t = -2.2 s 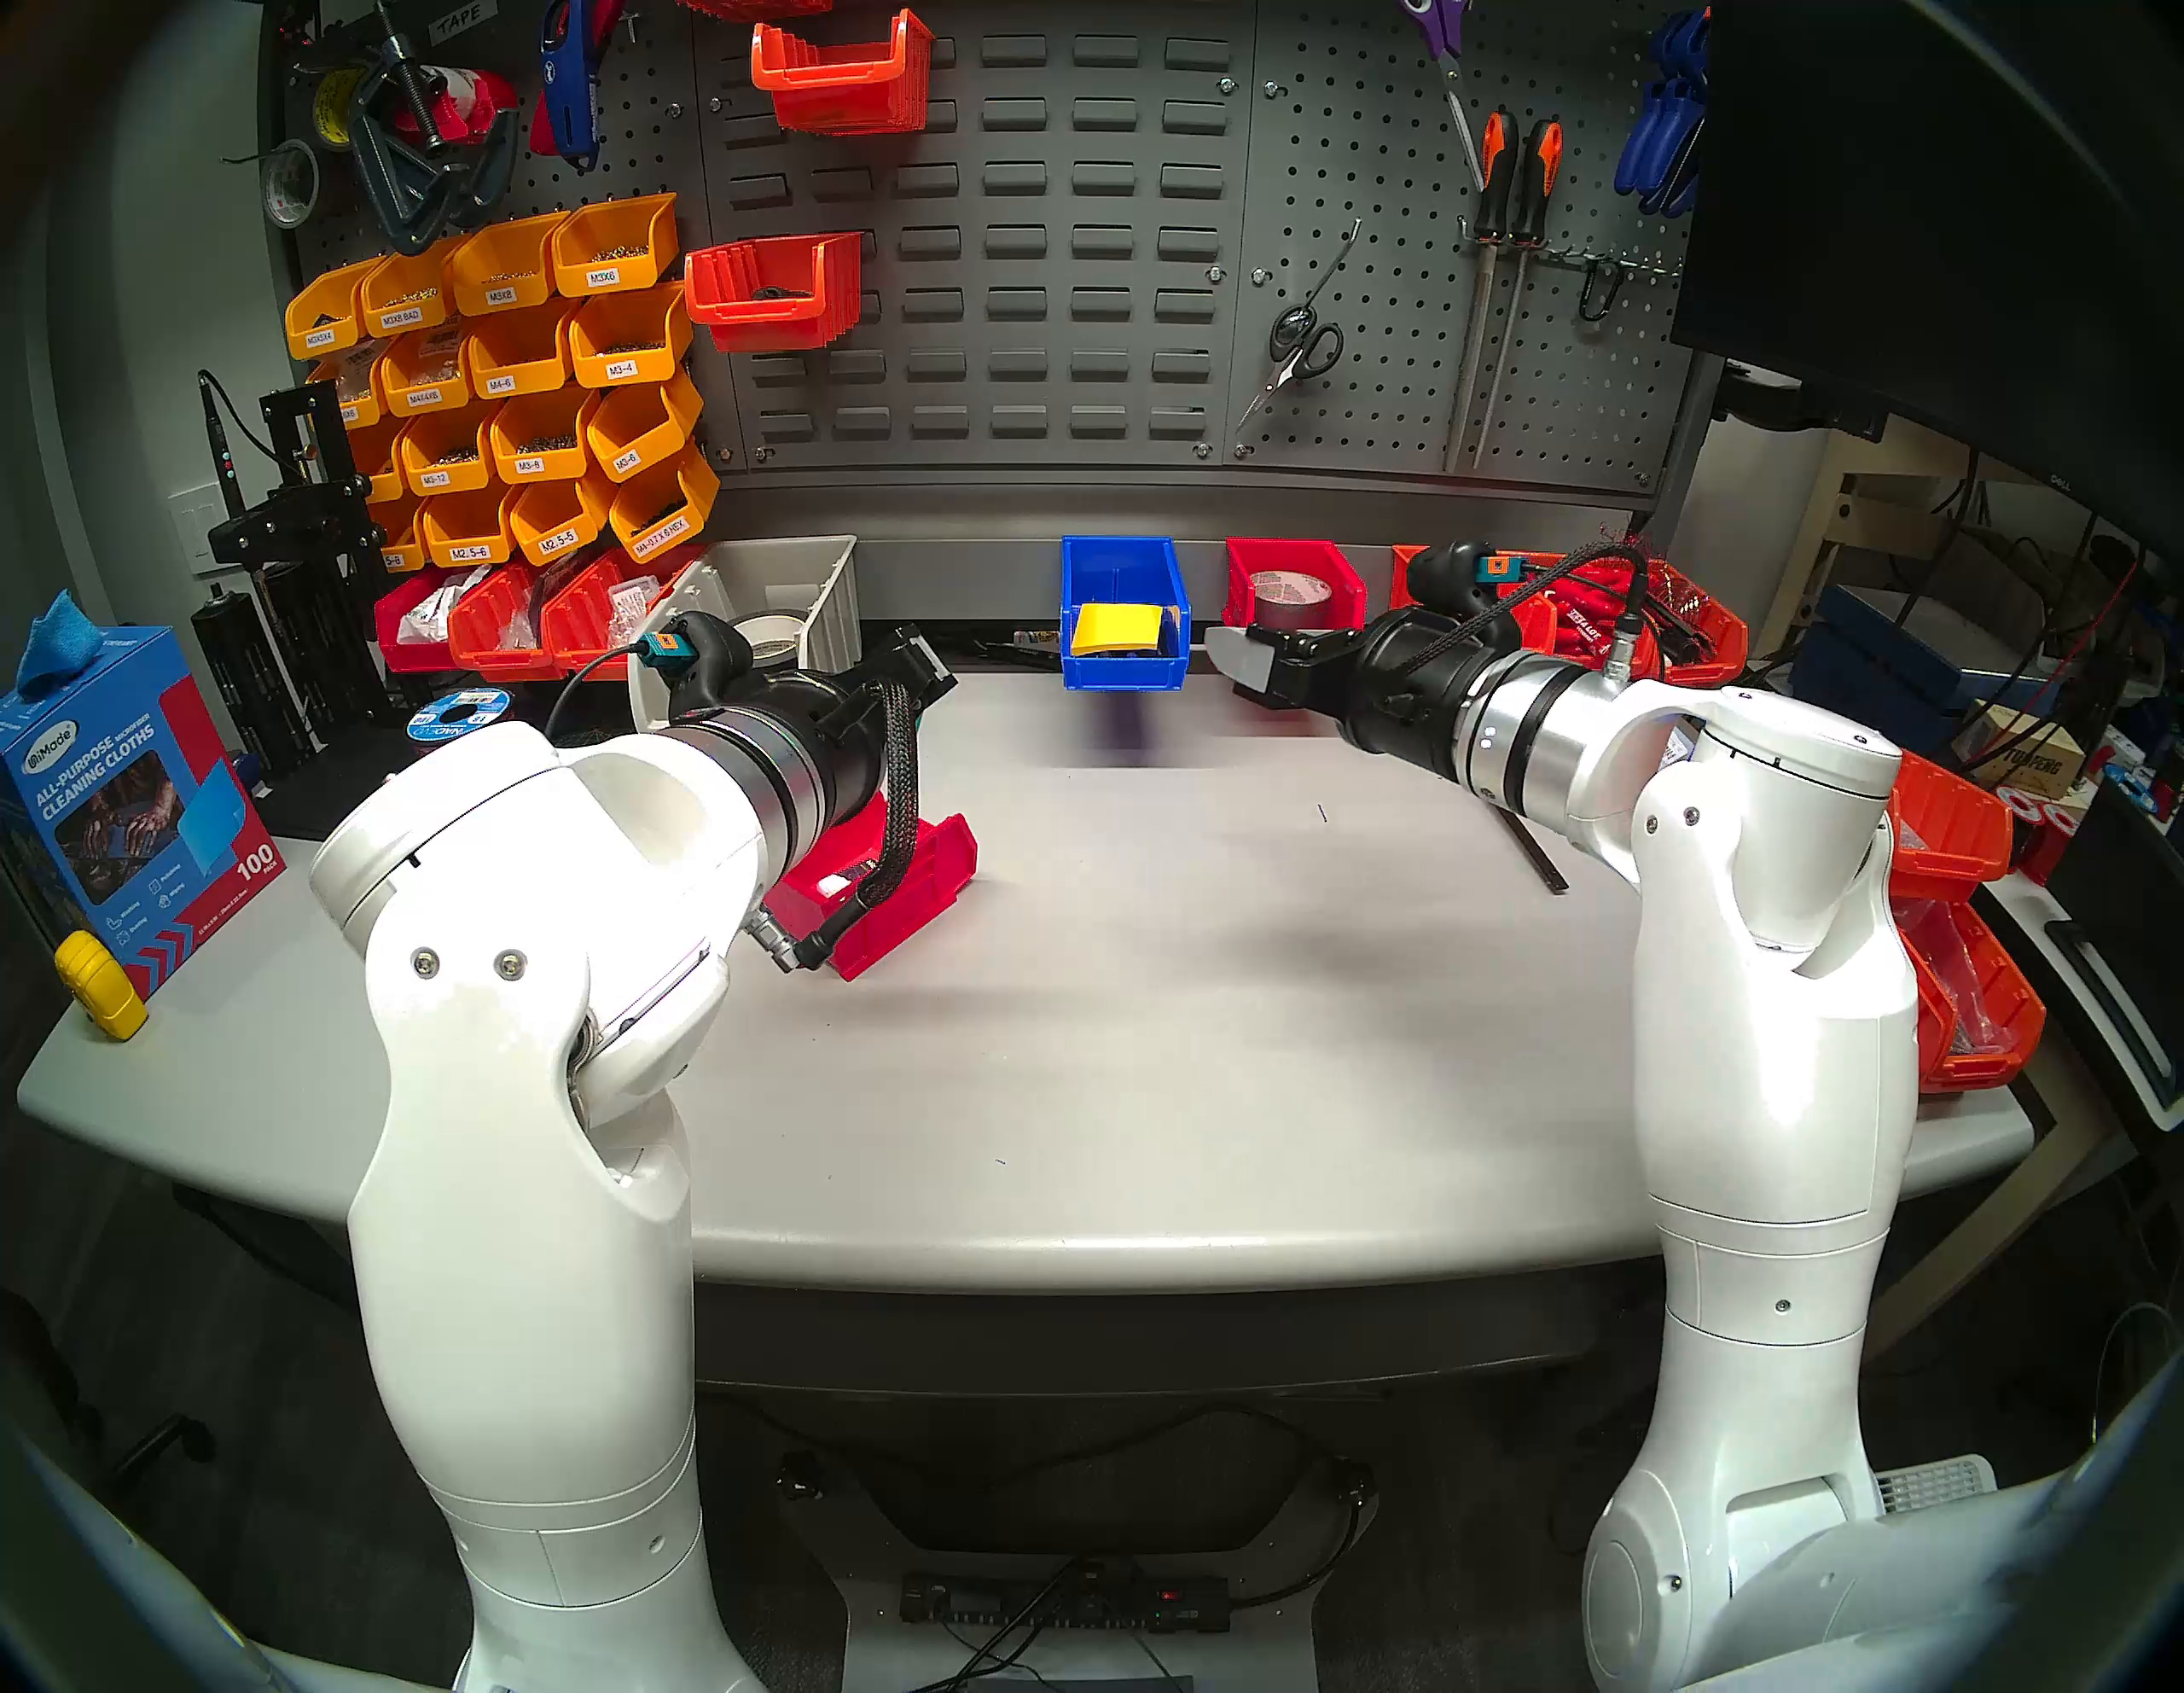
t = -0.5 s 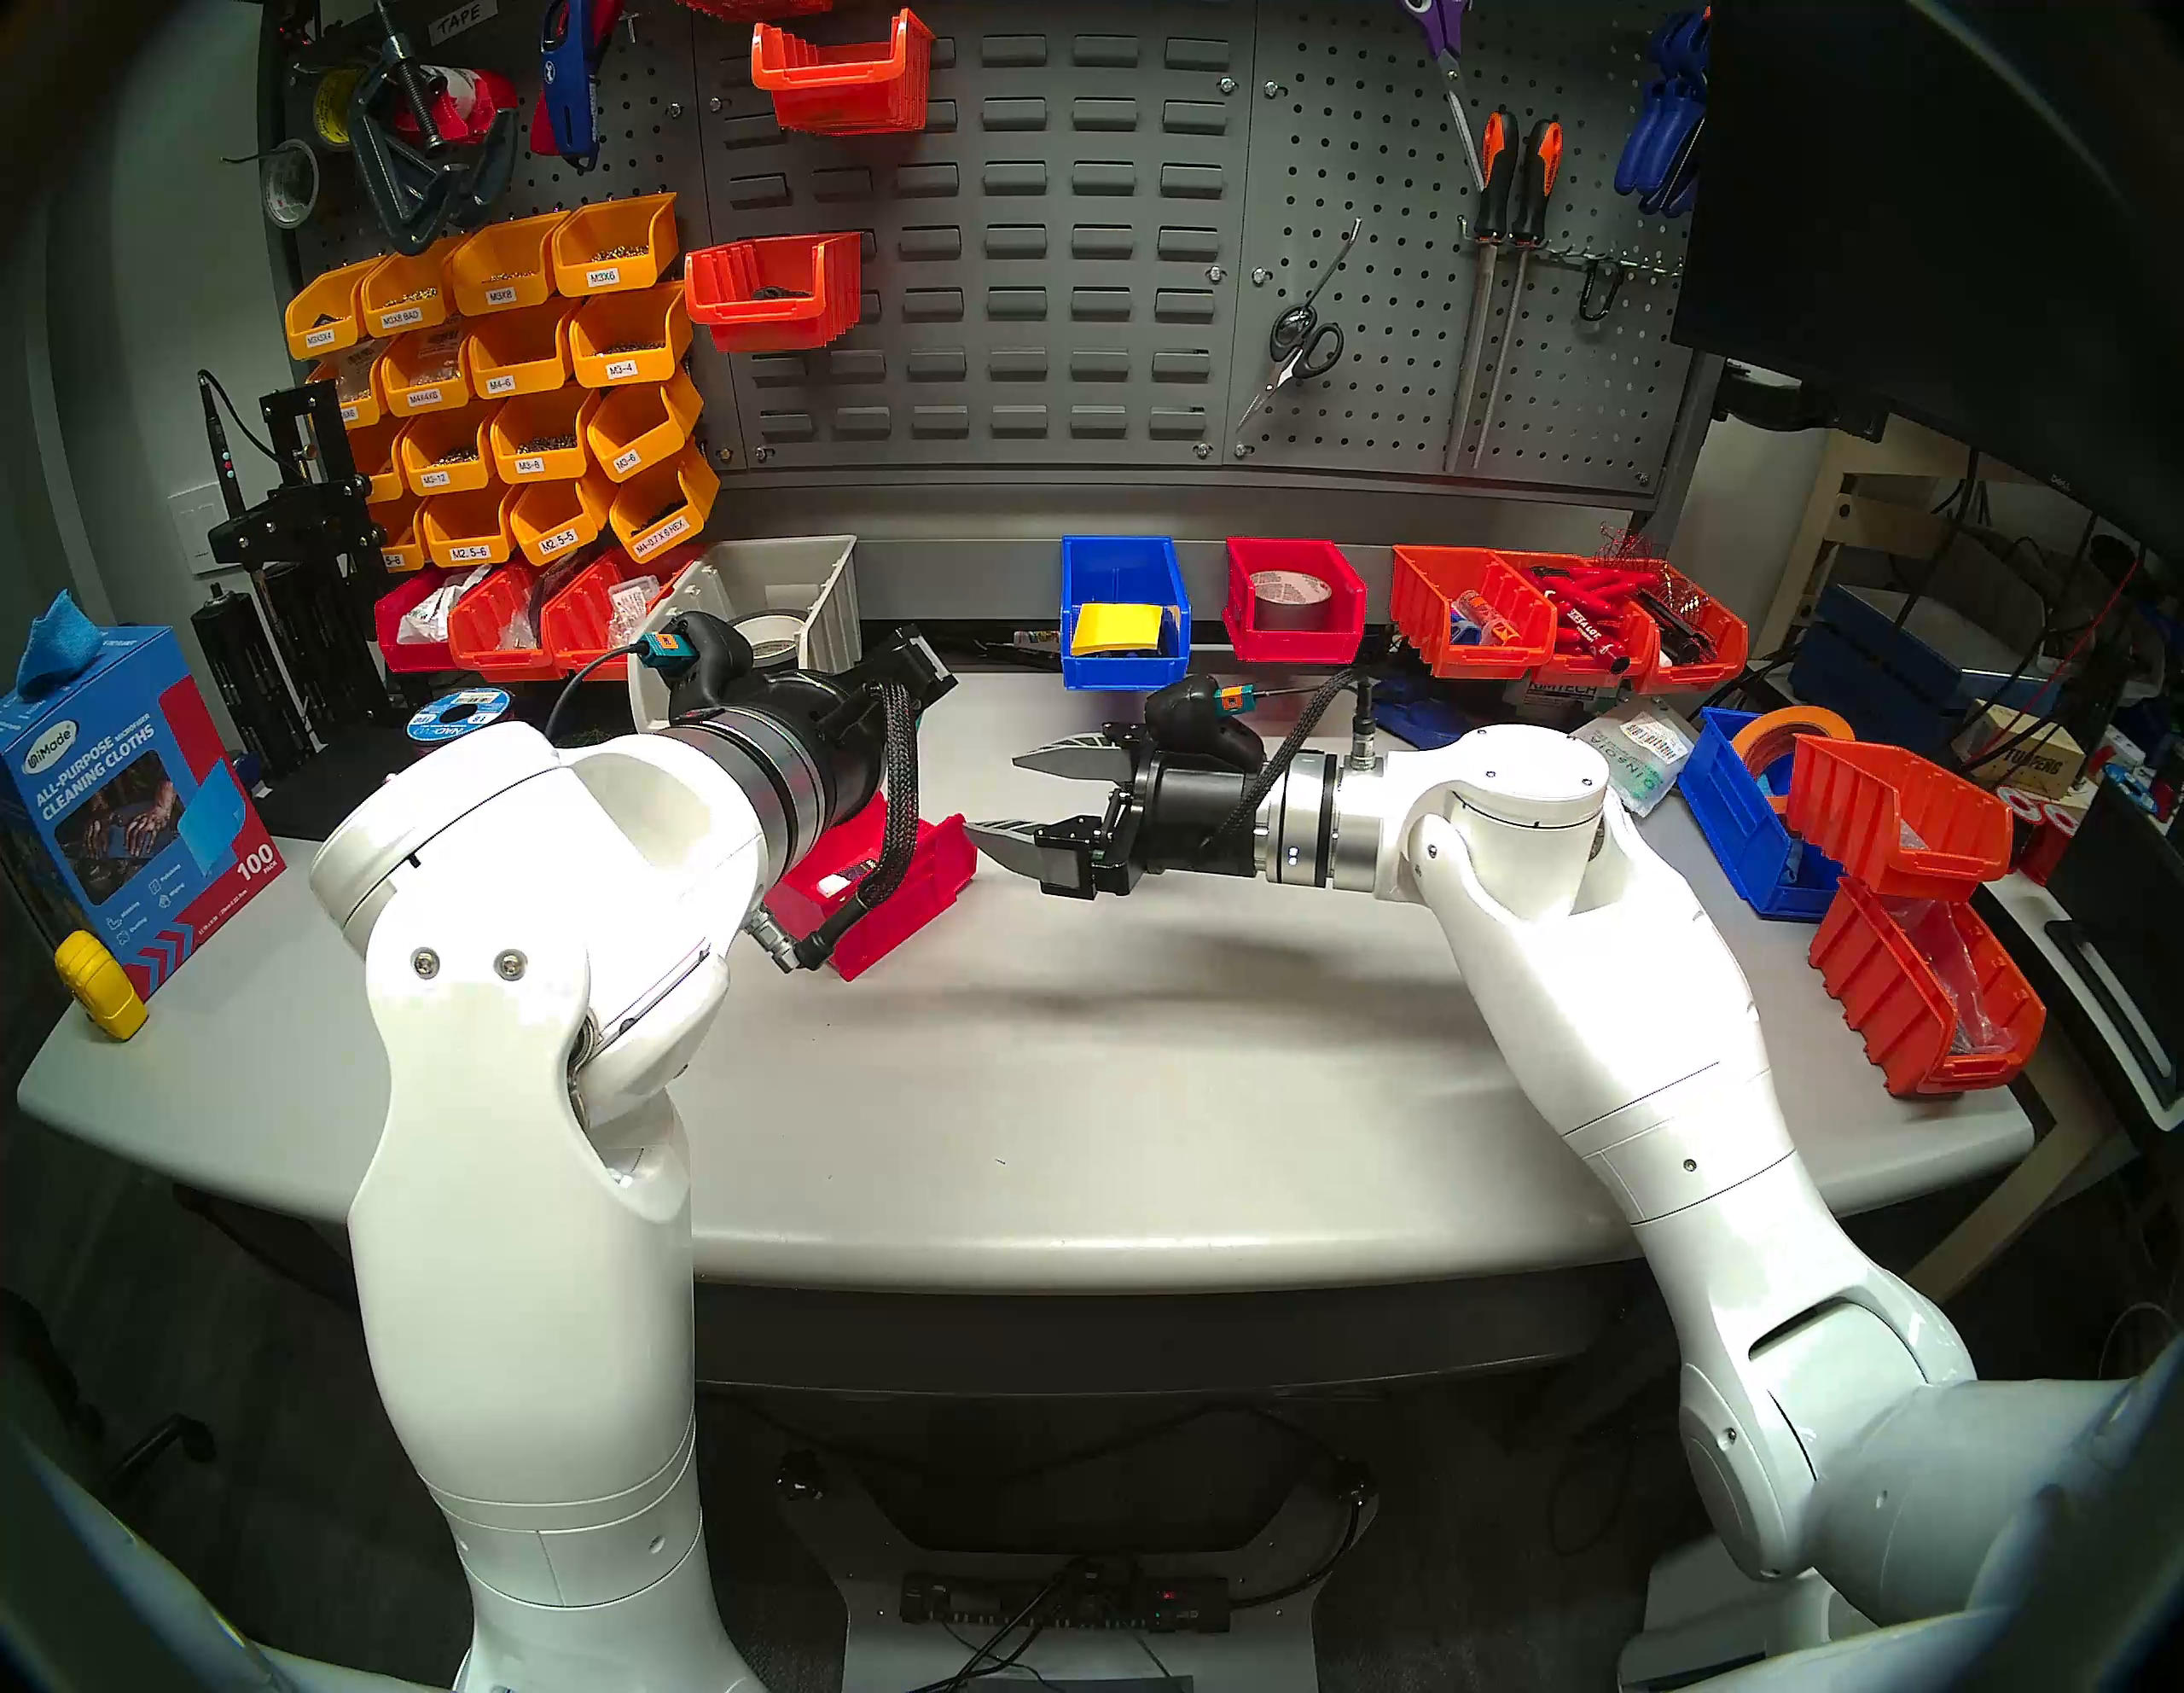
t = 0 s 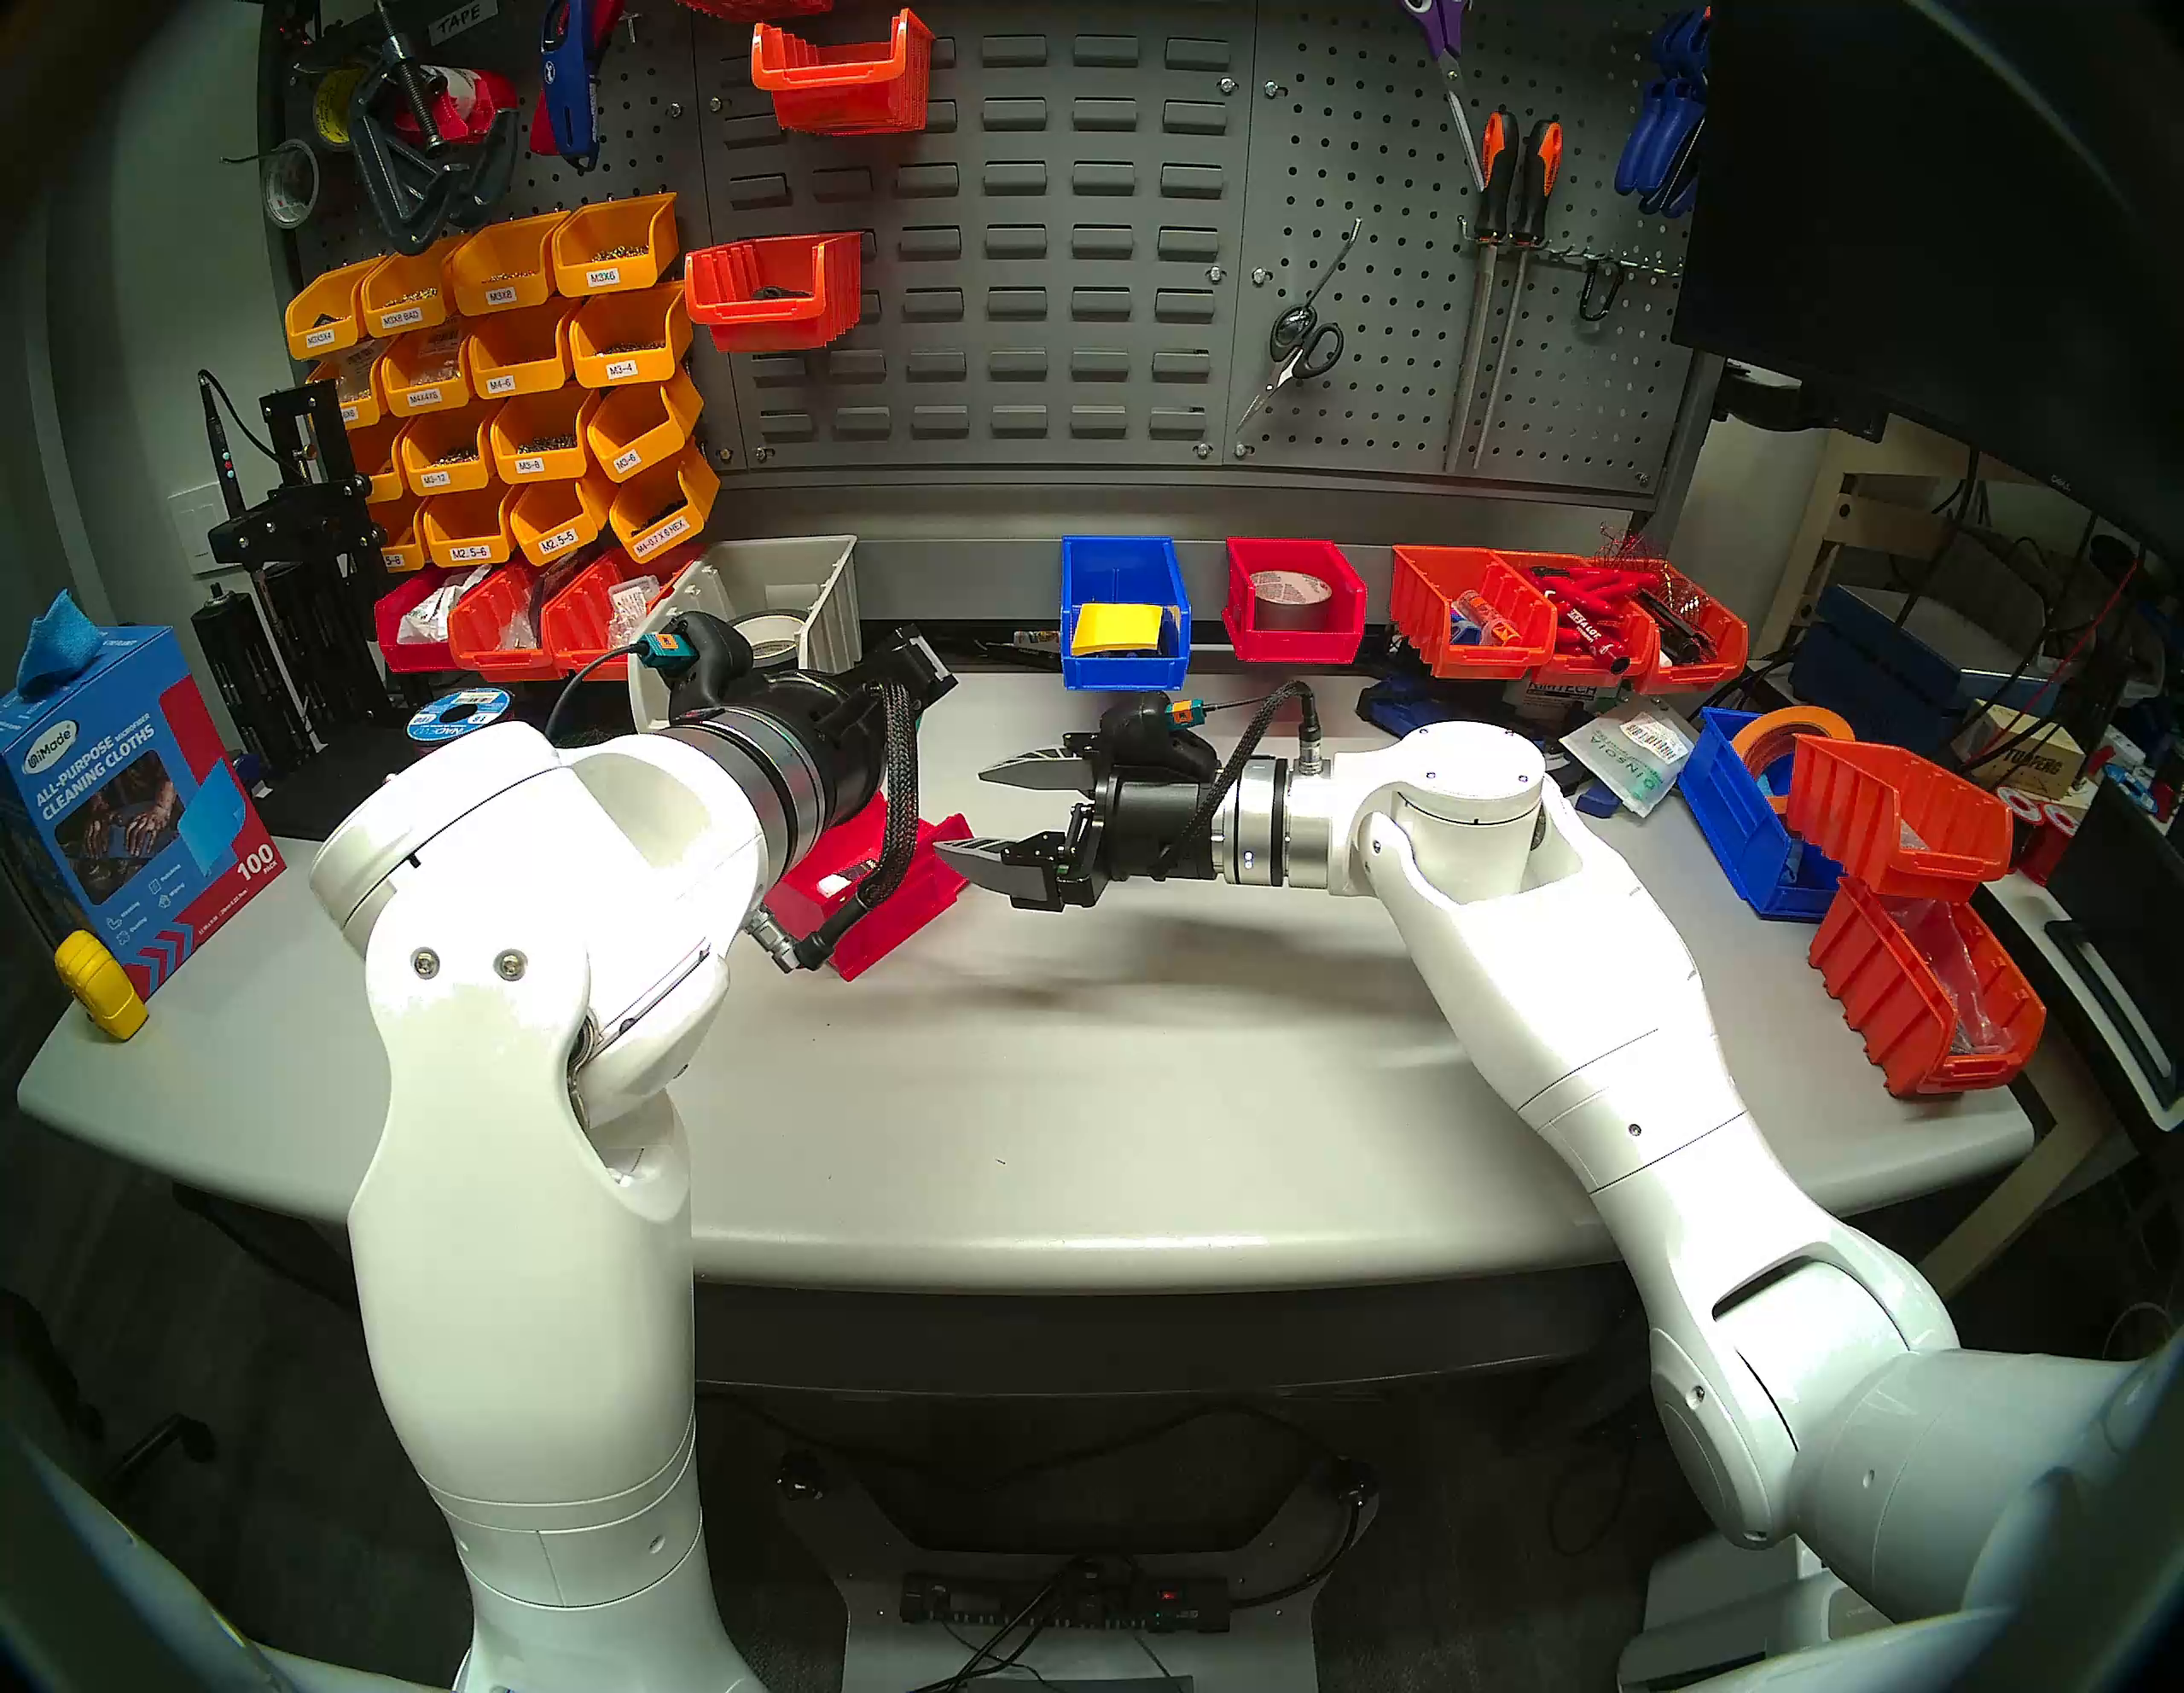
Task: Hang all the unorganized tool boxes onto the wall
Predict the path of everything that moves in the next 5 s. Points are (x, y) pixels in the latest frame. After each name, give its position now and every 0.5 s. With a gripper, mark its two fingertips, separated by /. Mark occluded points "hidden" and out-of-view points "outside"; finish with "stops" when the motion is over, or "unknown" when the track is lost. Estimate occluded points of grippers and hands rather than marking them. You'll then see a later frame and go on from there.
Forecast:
red storage bin with metal parts: (867, 884) (867, 884) (867, 884) (867, 884) (867, 884) (865, 881) (864, 879) (887, 855) (939, 816) (978, 800) (1000, 788)
robot's right gripper: (1040, 777)/(1002, 845) (1012, 783)/(981, 859) (998, 788)/(969, 866) (981, 796)/(958, 875) (975, 780)/(955, 858) (994, 779)/(972, 849) (984, 790)/(963, 856) (969, 814)/(958, 851) (997, 799)/(991, 812) (1021, 799)/(1020, 801) (1024, 795)/(1022, 796)

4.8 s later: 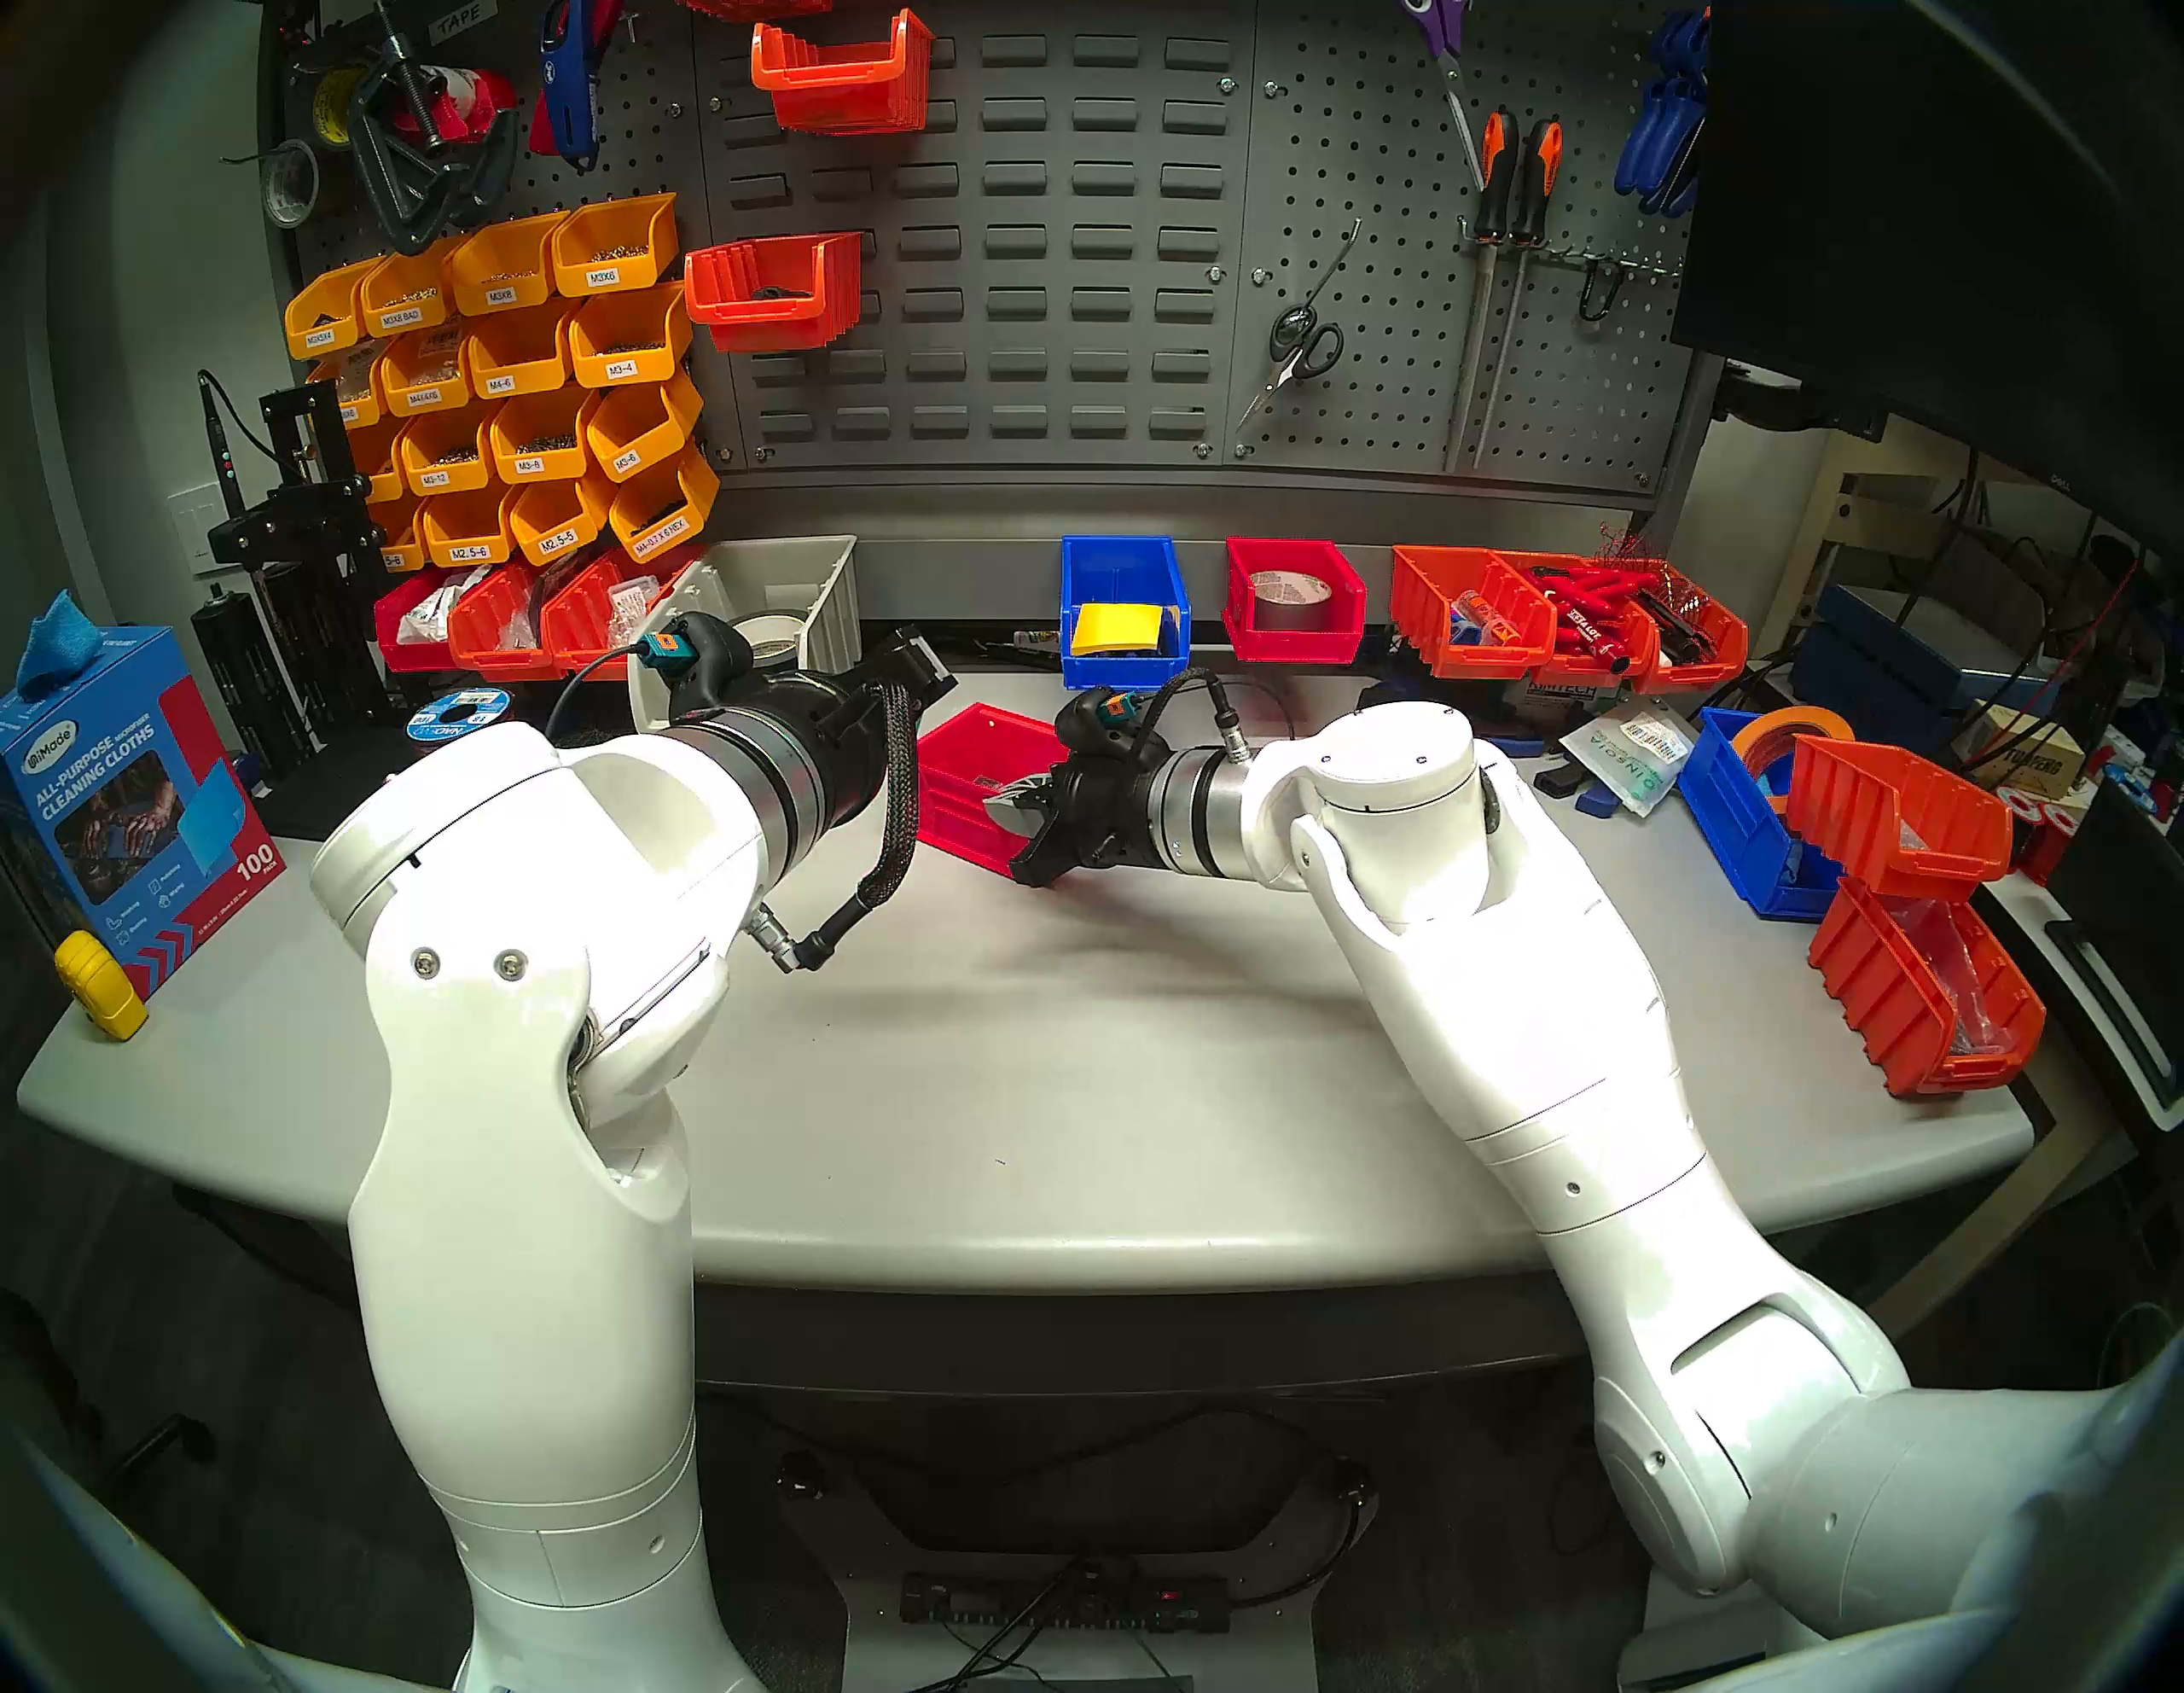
red storage bin with metal parts: (996, 792) (1007, 782) (1044, 785) (1082, 788) (1090, 795) (1098, 802) stops
robot's left gripper: (808, 750)/(907, 673) (808, 750)/(907, 673) (809, 751)/(907, 673) (809, 751)/(907, 673) (809, 751)/(907, 673) (808, 750)/(907, 673) (808, 750)/(907, 673) (808, 751)/(907, 673) (808, 751)/(907, 673) (811, 748)/(912, 673) (893, 736)/(1017, 692)
robot's right gripper: (1027, 801)/(1025, 802) (1011, 777)/(1008, 779) (1013, 796)/(1010, 797) (1037, 806)/(1034, 807) (1058, 815)/(1055, 816) (1127, 824)/(1015, 838) (1190, 732)/(1072, 725) (1364, 561)/(1244, 522) (1570, 586)/(1459, 535) (1613, 644)/(1509, 595) (1607, 655)/(1503, 612)

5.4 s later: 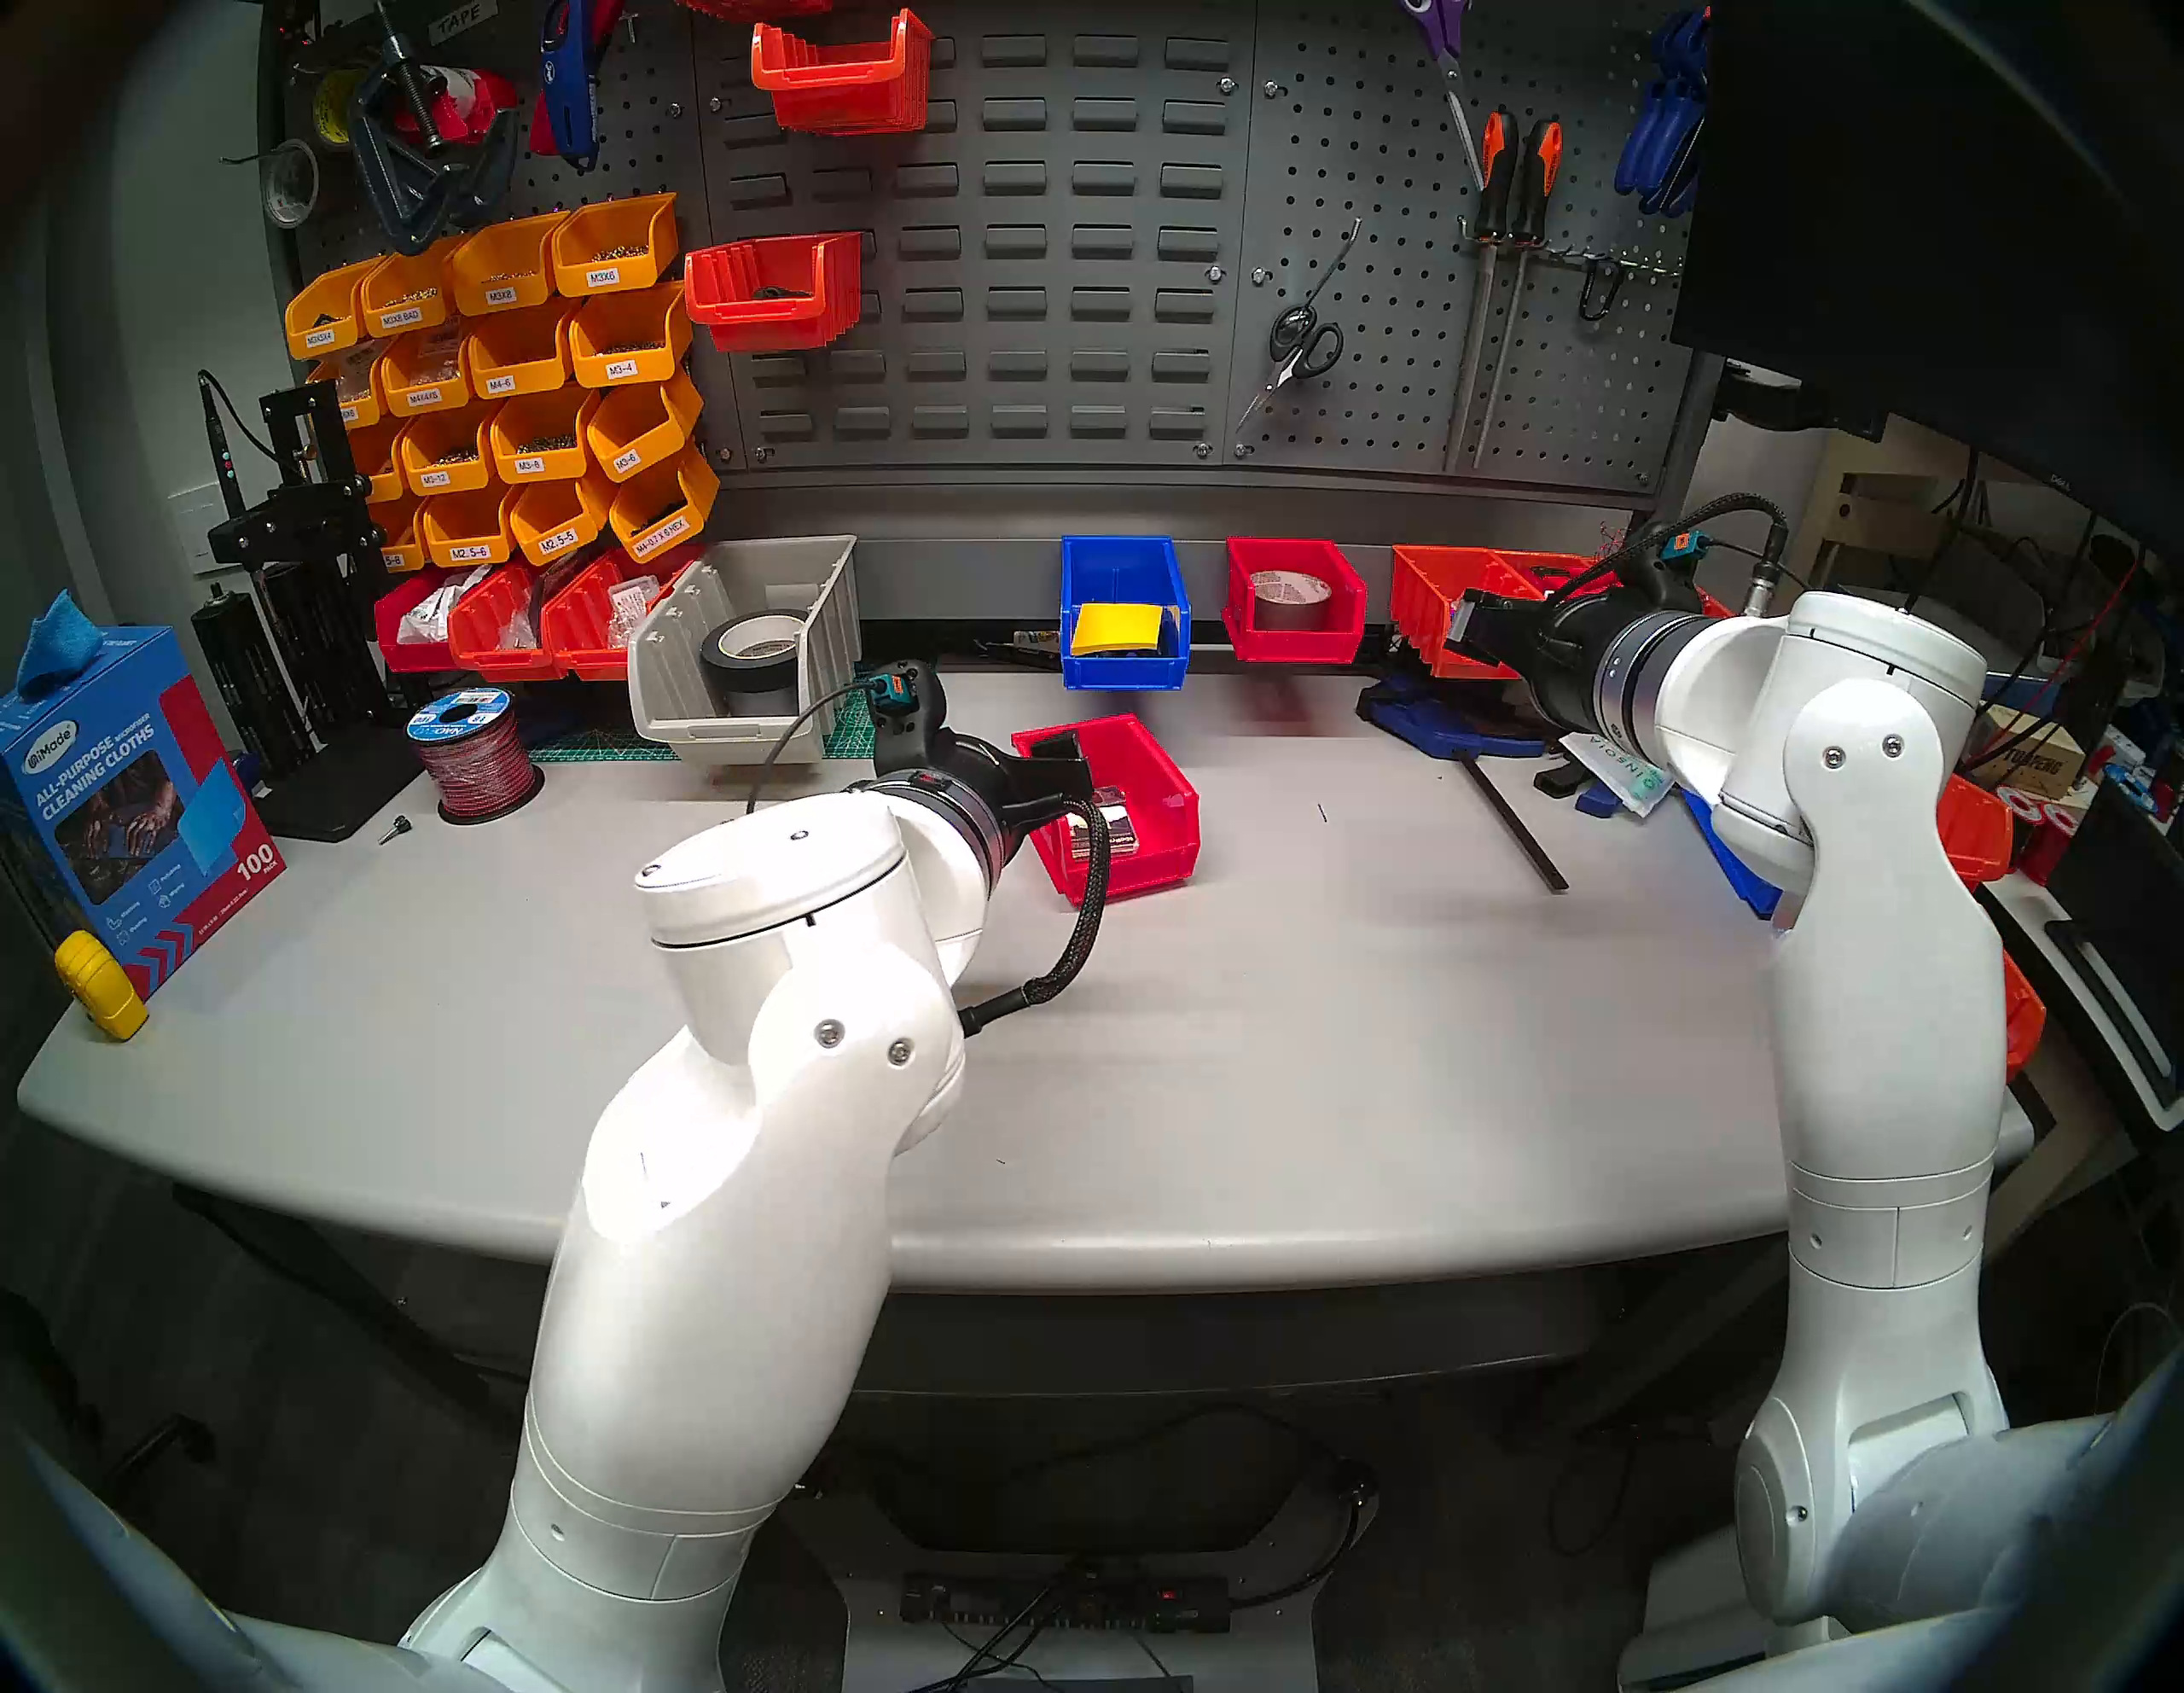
red storage bin with metal parts: (1106, 809) (1106, 809) (1106, 809) (1104, 809) (1095, 808) (1058, 802) (1013, 754) (968, 706) (956, 658) (955, 621) (958, 593)
robot's left gripper: (919, 787)/(1042, 758) (978, 838)/(1097, 820) (975, 841)/(1090, 826) (980, 855)/(1091, 840) (981, 840)/(1053, 828) (994, 823)/(999, 822) (912, 765)/(917, 764) (889, 725)/(895, 724) (889, 677)/(895, 676) (885, 632)/(891, 631) (892, 600)/(898, 600)

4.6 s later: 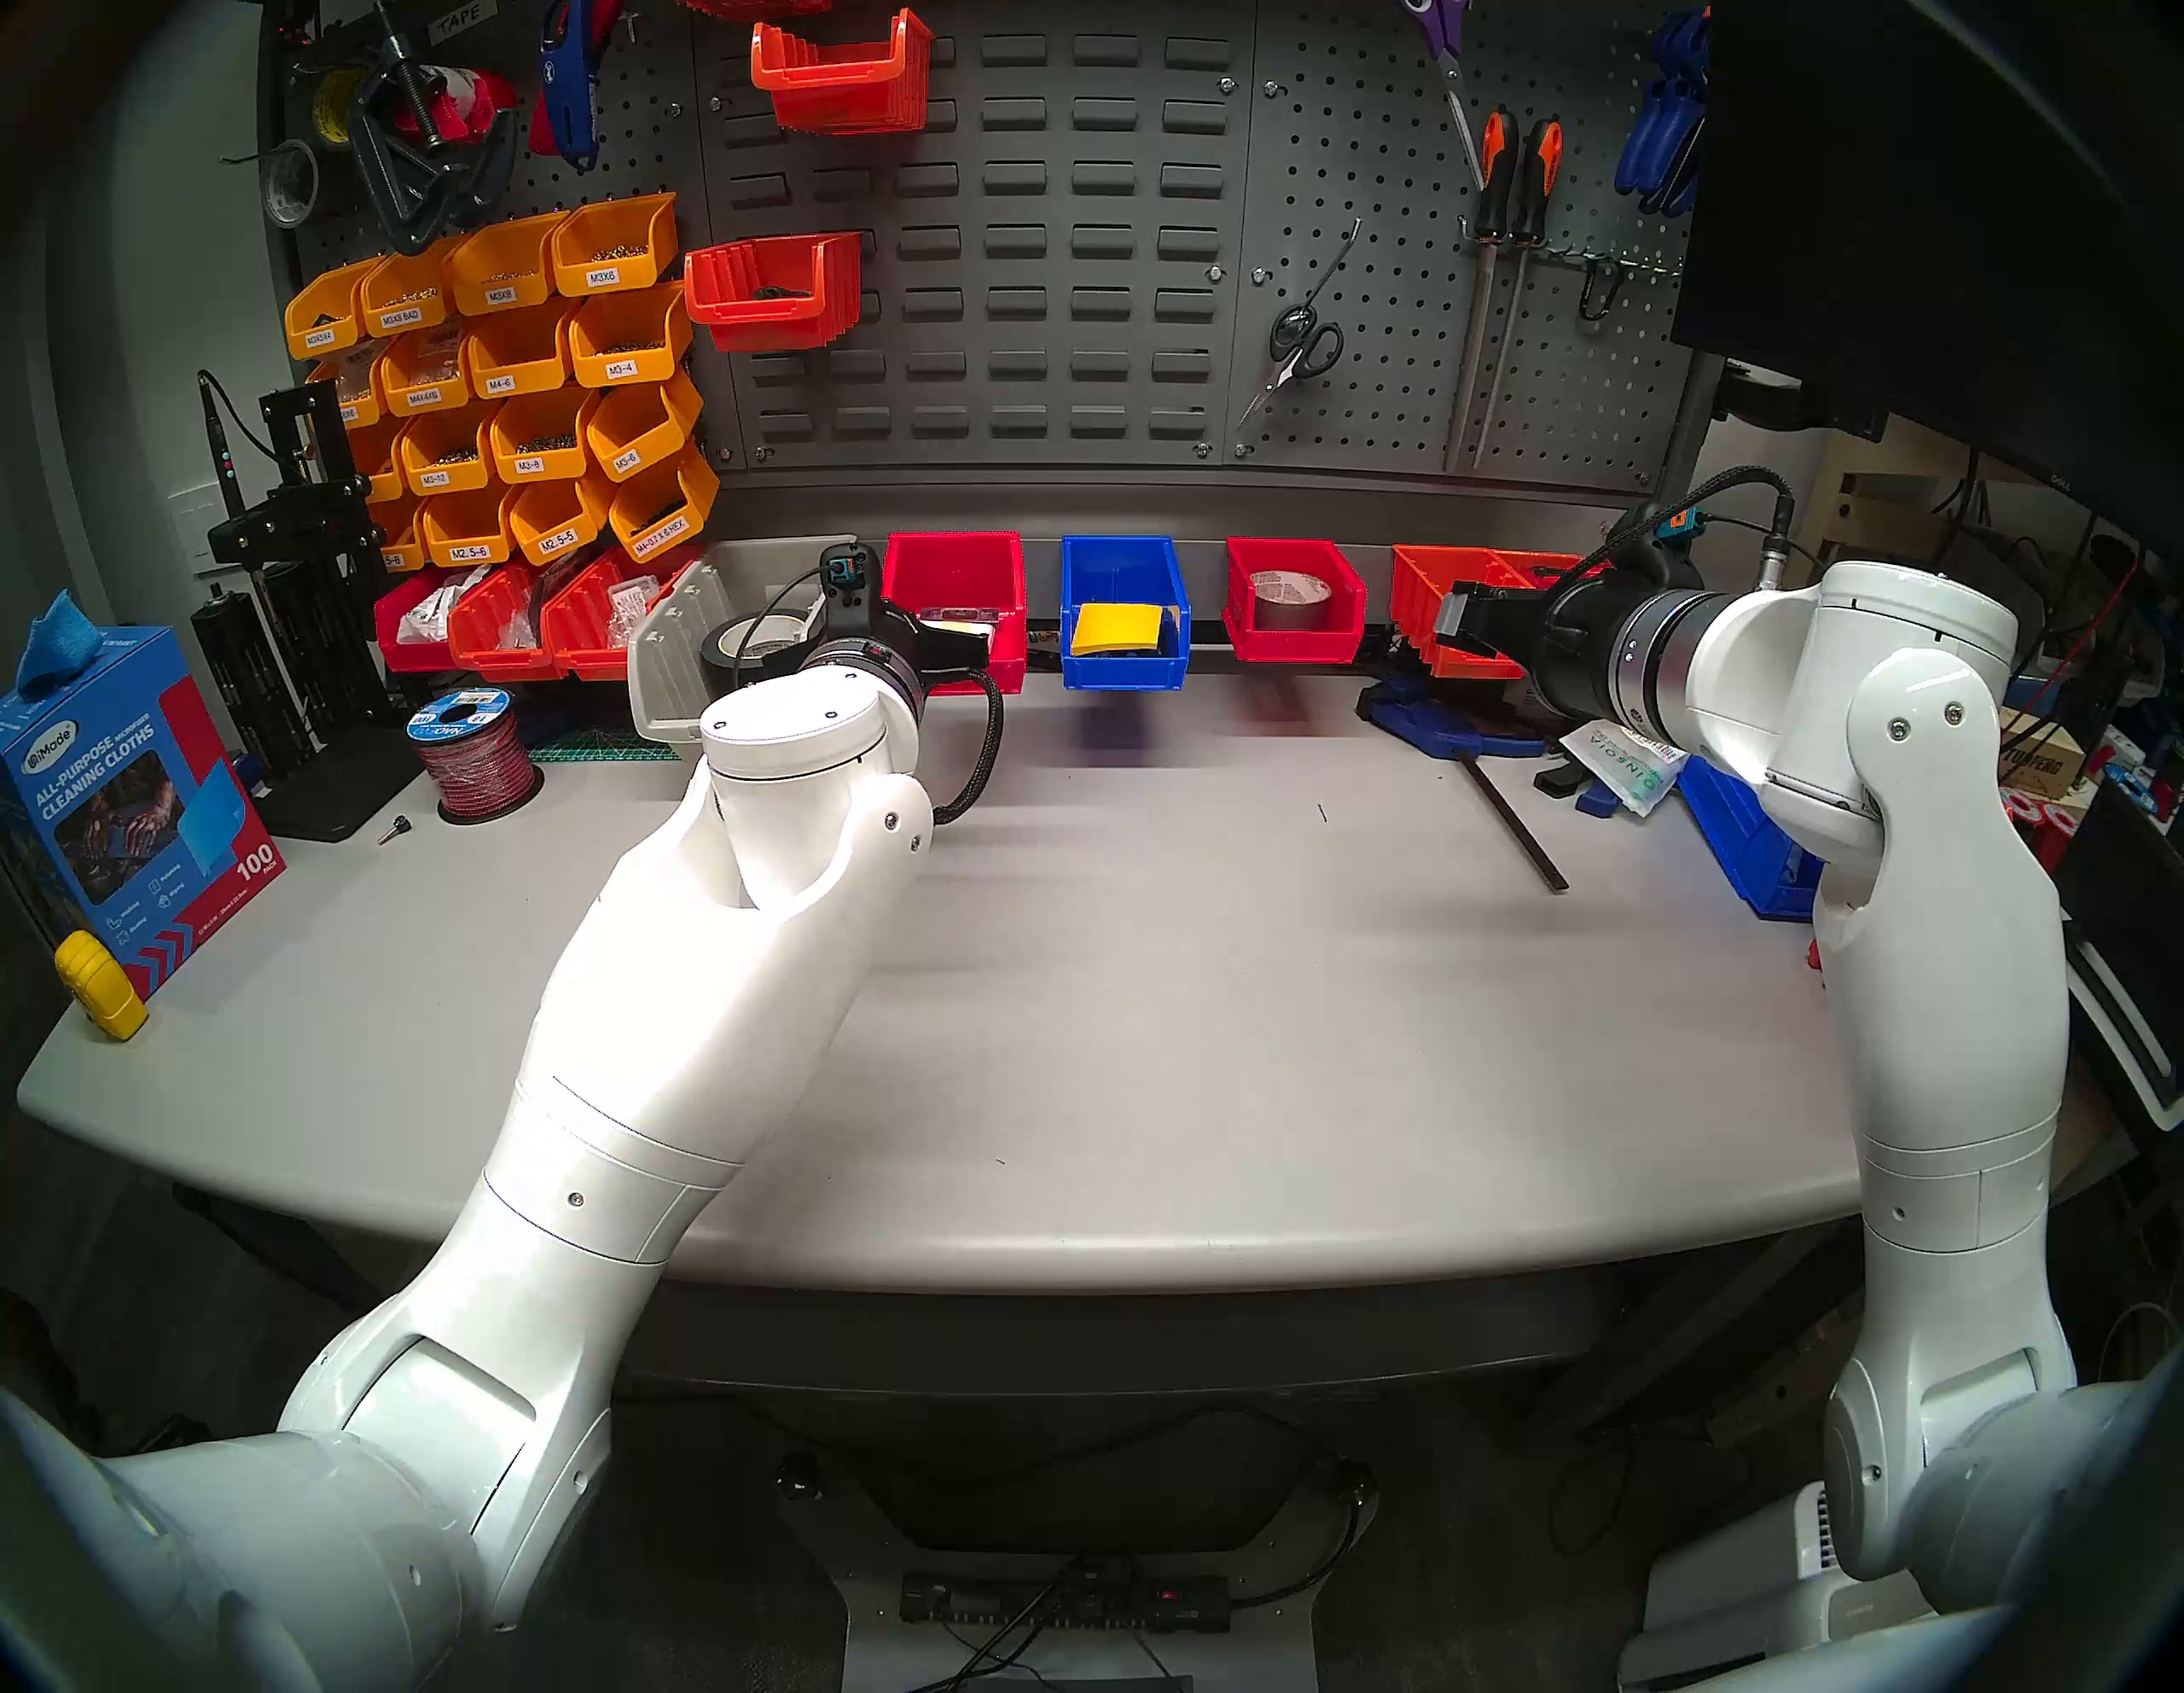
red storage bin with metal parts: (955, 614) (959, 587) (955, 587) (948, 582) (960, 578) (973, 569) (966, 571) (955, 585) stops
robot's left gripper: (887, 624)/(892, 624) (893, 599)/(898, 598) (891, 593)/(896, 593) (881, 585)/(887, 585) (905, 576)/(910, 576) (915, 562)/(919, 562) (910, 565)/(915, 565) (894, 586)/(899, 585) stops

